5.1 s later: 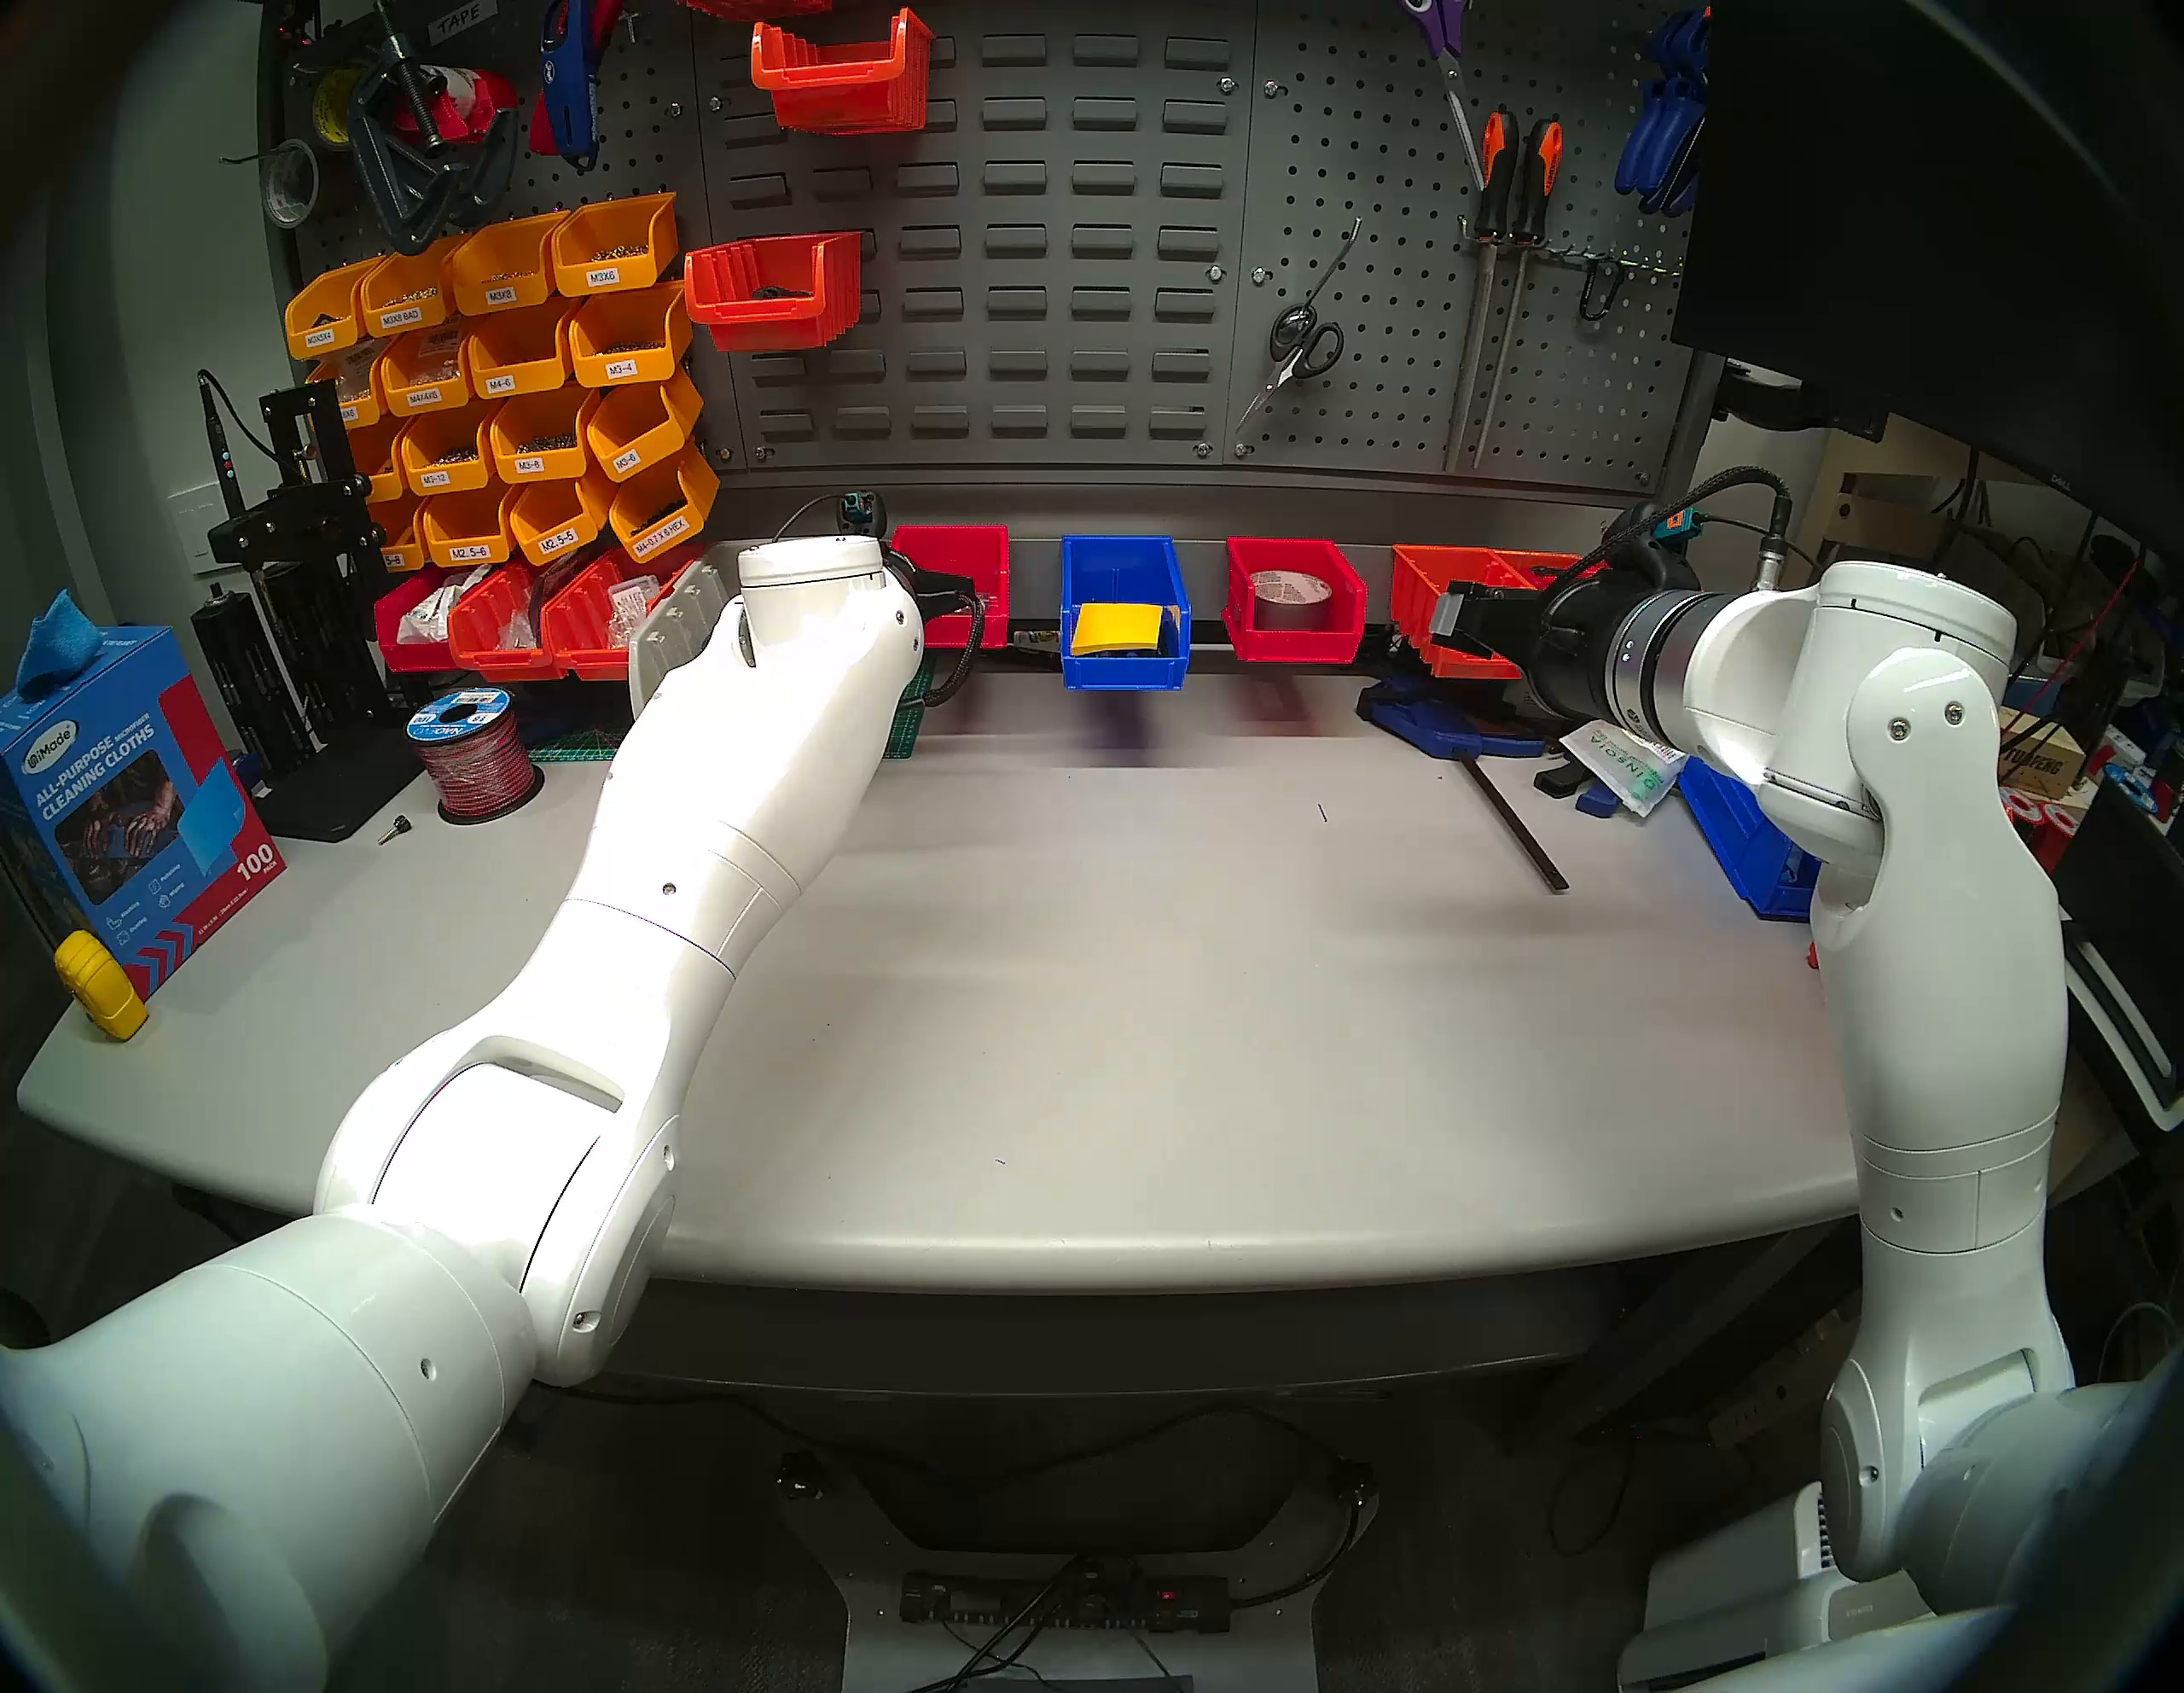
red storage bin with metal parts: (945, 587) (945, 587) (960, 660) (966, 690) stops
robot's left gripper: (891, 582)/(895, 581) (893, 582)/(898, 581) (869, 590)/(945, 581) (861, 589)/(950, 580) (856, 610)/(947, 600) (859, 695)/(948, 683) (862, 718)/(952, 709) (853, 712)/(942, 706) (865, 714)/(936, 708) (877, 711)/(936, 706) (888, 700)/(946, 695)

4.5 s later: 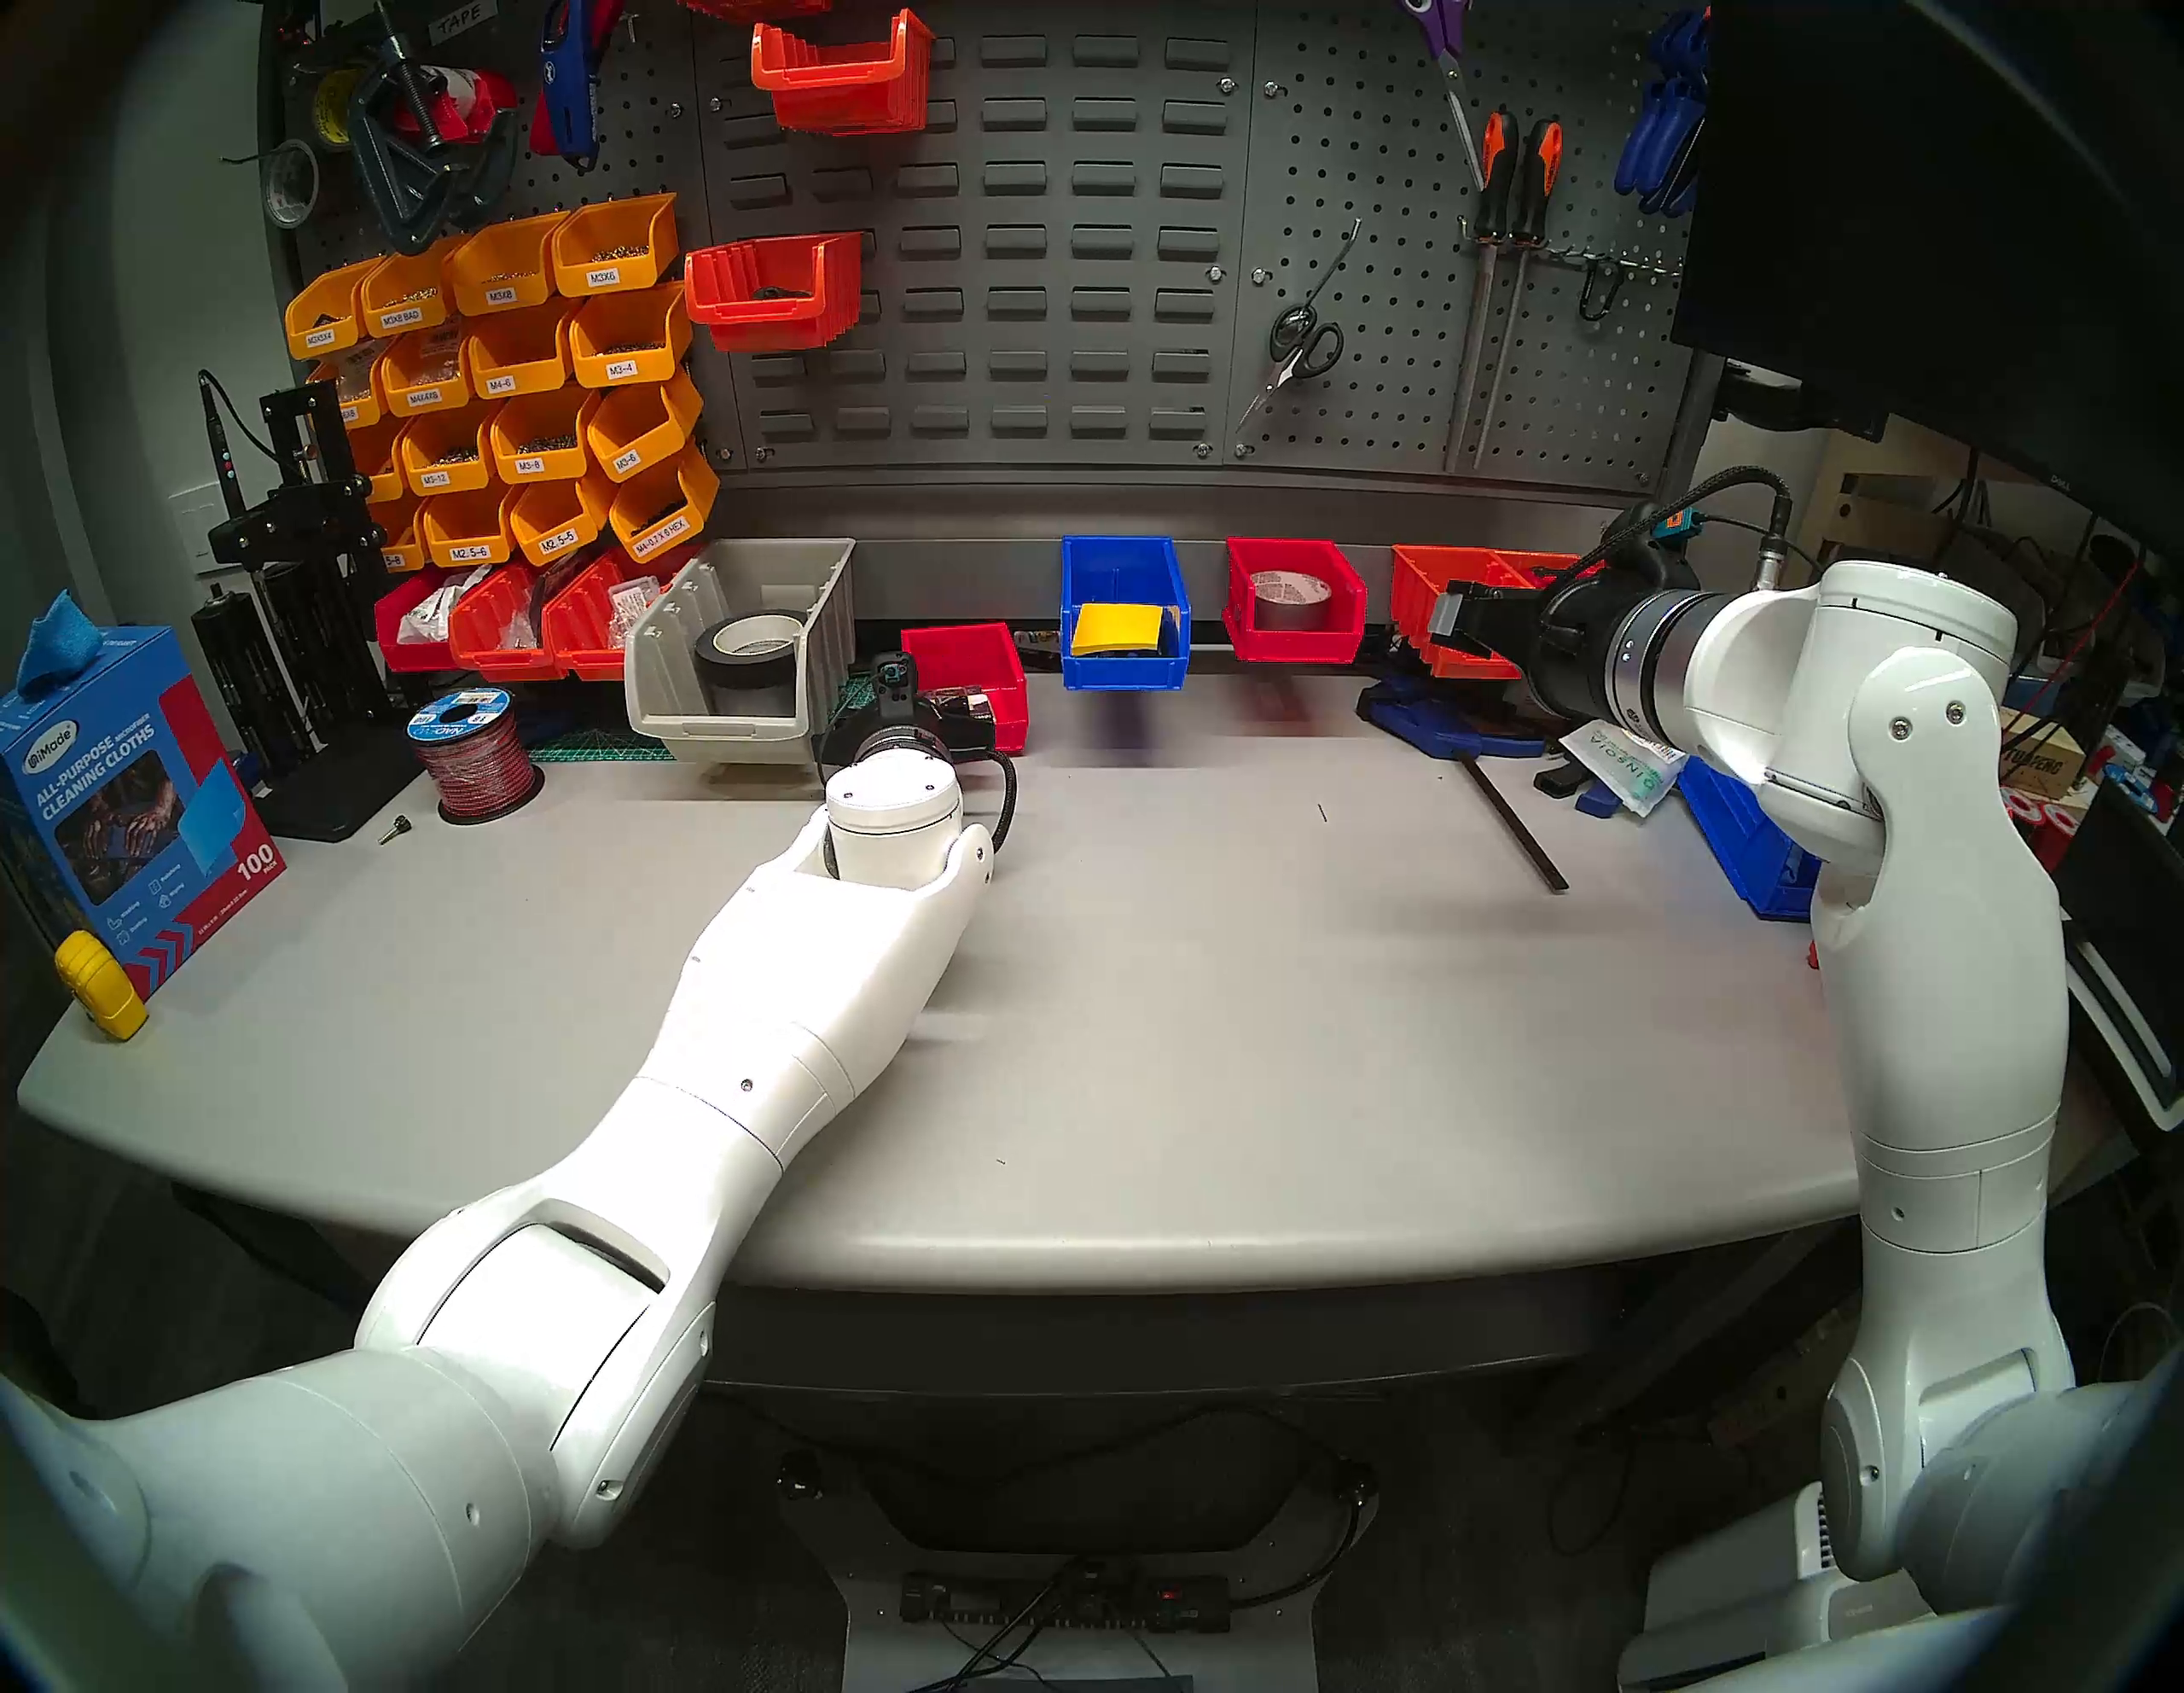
red storage bin with metal parts: (966, 690) (958, 681) (951, 672) (945, 658) (942, 618) (952, 613) (962, 608) (965, 588) (968, 573) (950, 573) (945, 573)
robot's left gripper: (877, 711)/(936, 706) (888, 700)/(946, 695) (912, 682)/(916, 682) (891, 642)/(895, 642) (884, 620)/(888, 620) (882, 618)/(885, 618) (907, 612)/(911, 611) (907, 591)/(911, 590) (917, 568)/(921, 568) (890, 569)/(893, 569) (889, 568)/(892, 568)

